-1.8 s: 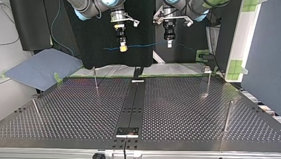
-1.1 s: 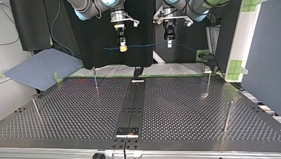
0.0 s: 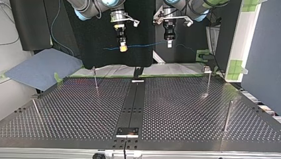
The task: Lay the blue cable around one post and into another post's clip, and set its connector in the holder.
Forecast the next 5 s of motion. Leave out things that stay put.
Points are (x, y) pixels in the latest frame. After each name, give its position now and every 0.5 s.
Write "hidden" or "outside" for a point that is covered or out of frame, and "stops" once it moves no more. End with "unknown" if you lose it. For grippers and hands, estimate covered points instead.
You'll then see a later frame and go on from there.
blue cable: (148, 45) (148, 45) (148, 44) (148, 43) (148, 43) (148, 43) (151, 40) (152, 46) (154, 51) (161, 56) (170, 64)
robot's left gripper: (169, 46) (169, 46) (169, 46) (168, 45) (168, 45) (168, 45) (170, 41) (176, 45) (177, 52) (184, 59) (195, 66)
robot's right gripper: (123, 48) (123, 48) (123, 48) (124, 46) (124, 46) (124, 46) (126, 44) (118, 47) (120, 54) (125, 61) (130, 70)

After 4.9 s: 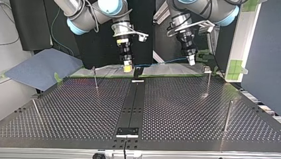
blue cable: (168, 62) (176, 70) (185, 79) (193, 87) (201, 94) (210, 101) (218, 106) (224, 112) (225, 111) (216, 110) (208, 108)
robot's left gripper: (192, 64) (205, 70) (221, 80) (235, 95) (244, 106) (259, 116) (270, 121) (280, 124) outside (263, 122) (255, 121)
robot's right gripper: (129, 68) (134, 76) (138, 83) (143, 88) (147, 95) (151, 100) (159, 104) (161, 111) (163, 110) (162, 109) (160, 105)

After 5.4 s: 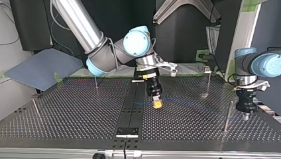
blue cable: (201, 107) (200, 106) (198, 104) (195, 101) (191, 101) (186, 102) (180, 96) (174, 90) (169, 86) (166, 82) (163, 82)
robot's left gripper: (245, 118) (239, 116) (236, 113) (234, 112) (229, 110) (228, 110) (226, 109) (224, 109) stops
robot's right gripper: (157, 101) (156, 97) (153, 92) (148, 87) (138, 83) (124, 80) (116, 72) (108, 59) (99, 52) (92, 47) (87, 47)

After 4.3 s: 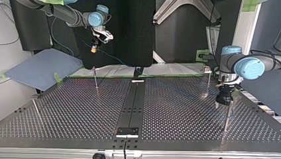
blue cable: (167, 83) (164, 81) (163, 85) (160, 84) (160, 82) (161, 81) (162, 81) stops
robot's left gripper: (223, 109) (223, 109) (223, 109) (223, 109) (223, 109) (223, 109) (223, 108) (217, 101) (218, 97) (215, 89) (215, 83)
robot's right gripper: (95, 49) (89, 45) (80, 51) (68, 51) (70, 54) (72, 55) (74, 56) (74, 56) stops

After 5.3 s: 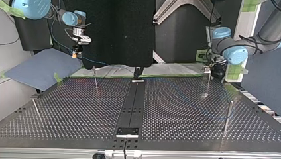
robot's left gripper: (218, 80) (230, 80) (243, 92) (262, 101) (279, 112) (275, 102) (242, 88) (233, 80) (235, 80) (240, 77) (250, 69)
robot's right gripper: (77, 56) (77, 56) (78, 57) (79, 57) (80, 58) (80, 58) stops

